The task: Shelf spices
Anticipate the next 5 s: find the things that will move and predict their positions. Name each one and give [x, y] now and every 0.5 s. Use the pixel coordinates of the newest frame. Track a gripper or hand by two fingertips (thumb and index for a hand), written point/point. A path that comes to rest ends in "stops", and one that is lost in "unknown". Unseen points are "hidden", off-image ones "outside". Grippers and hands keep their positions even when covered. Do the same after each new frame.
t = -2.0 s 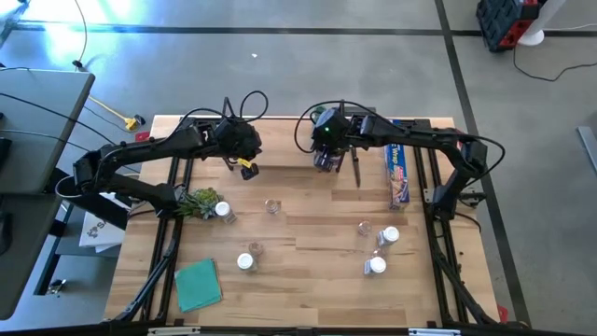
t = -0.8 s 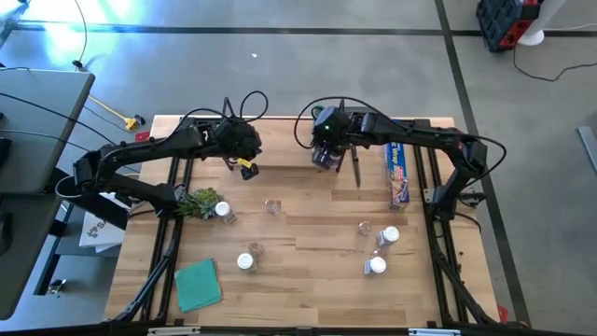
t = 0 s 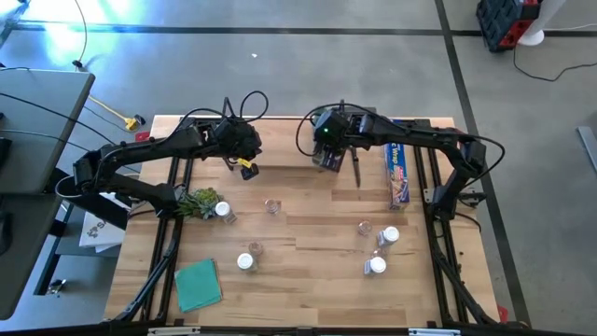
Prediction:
robot's left gripper: [261, 151]/[261, 151] [261, 151]/[261, 151] [261, 151]/[261, 152] [261, 152]/[261, 152] [257, 168]/[257, 168] [229, 200]/[229, 200] [217, 200]/[226, 212] [218, 201]/[229, 214] [208, 186]/[218, 201] [202, 194]/[216, 205] [210, 197]/[226, 205]
robot's right gripper: [325, 144]/[325, 144] [320, 150]/[320, 150] [318, 159]/[318, 159] [324, 154]/[324, 154] [302, 186]/[302, 186] [287, 216]/[287, 216] stops

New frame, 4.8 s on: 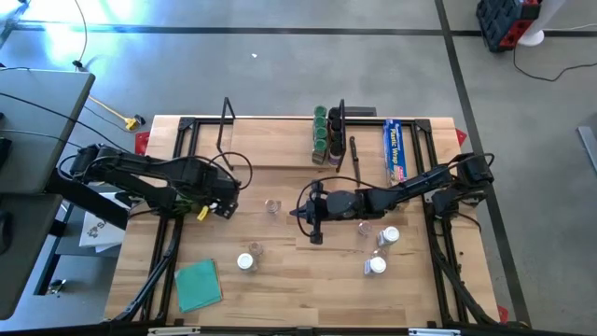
white-capped spice jar: [221, 211] [221, 211] [224, 211] [225, 211] [225, 211] [234, 200] [257, 173] [293, 130] [296, 125] [299, 126] [300, 123]
human hand: outside outside outside outside outside outside outside [246, 334]/[261, 316] [261, 315]/[272, 291] [264, 312]/[280, 287] [264, 310]/[282, 283]
robot's left gripper: [206, 199]/[222, 208] [209, 199]/[226, 205] [210, 199]/[226, 207] [211, 199]/[227, 207] [213, 204]/[226, 210] [219, 202]/[228, 210] [249, 161]/[252, 173] [289, 119]/[287, 131] [294, 117]/[290, 127] [301, 115]/[297, 127] [307, 110]/[303, 125]
robot's right gripper: [290, 213]/[290, 213] [290, 213]/[290, 213] [291, 215]/[291, 215] [291, 218]/[291, 218] [291, 219]/[291, 219] [291, 219]/[291, 219] [315, 210]/[315, 210] [338, 202]/[338, 202] stops

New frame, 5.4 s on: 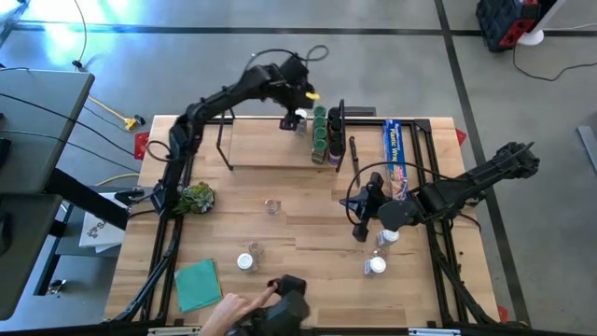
robot's left gripper: [305, 101]/[302, 117] [280, 123]/[280, 126] [292, 131]/[292, 131] [298, 130]/[298, 130] [291, 126]/[291, 126] [298, 129]/[298, 129] [298, 130]/[298, 130] [300, 125]/[300, 125] [298, 122]/[298, 122] [301, 114]/[301, 114] [288, 113]/[288, 113]
robot's right gripper: [340, 201]/[340, 201] [340, 200]/[340, 200] [340, 198]/[340, 198] [340, 198]/[340, 198] [340, 198]/[340, 198] [340, 198]/[340, 198] [340, 198]/[340, 198] [340, 198]/[340, 198] [340, 198]/[340, 198] [340, 198]/[340, 198] [340, 185]/[340, 185]

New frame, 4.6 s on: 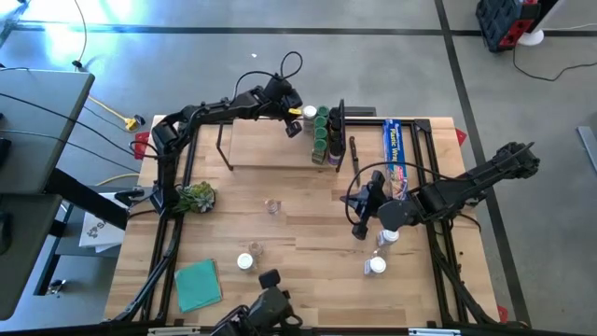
robot's left gripper: [300, 114]/[300, 114] [284, 114]/[284, 114] [263, 133]/[263, 133] [261, 140]/[261, 140] stops
robot's right gripper: [340, 198]/[340, 198] [337, 177]/[338, 177] [314, 142]/[314, 142] [315, 126]/[315, 126] [320, 125]/[320, 125] [320, 121]/[320, 121] [323, 122]/[323, 122] [322, 118]/[322, 118] [314, 118]/[314, 118] [317, 119]/[317, 119] [321, 118]/[321, 118]

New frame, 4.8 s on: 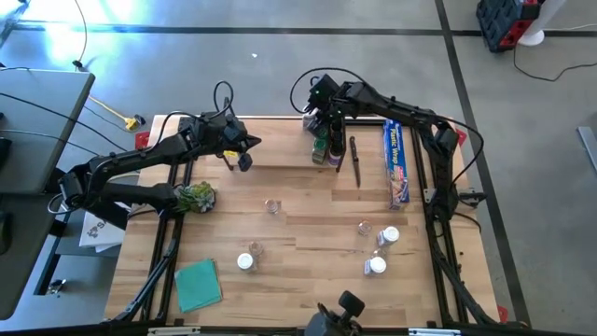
robot's left gripper: [261, 139]/[261, 139] [261, 139]/[261, 139] [261, 140]/[261, 140] [286, 136]/[286, 136] [306, 135]/[306, 135] [310, 131]/[310, 131] [310, 129]/[310, 129] stops

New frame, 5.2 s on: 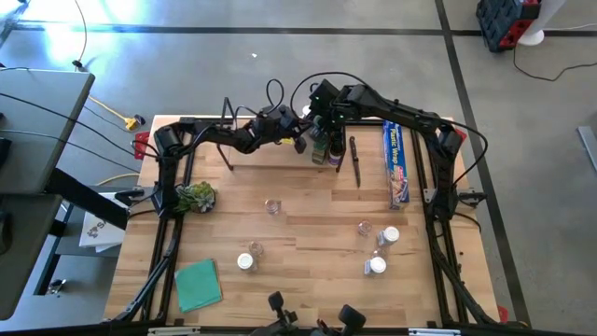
robot's left gripper: [312, 123]/[312, 123] [311, 127]/[311, 127] [308, 134]/[308, 134] [311, 136]/[311, 136] [314, 130]/[314, 130] [313, 130]/[313, 130] [304, 129]/[304, 129] [311, 141]/[311, 141] [314, 138]/[314, 138] [312, 139]/[312, 139] [313, 148]/[313, 148]
robot's right gripper: [322, 127]/[322, 127] [321, 130]/[321, 130] [330, 121]/[330, 121] [326, 126]/[326, 126] [325, 127]/[325, 127] [325, 124]/[325, 124] [315, 143]/[315, 143] [319, 137]/[319, 137] [320, 137]/[320, 137] [319, 144]/[319, 144] [318, 150]/[318, 150]

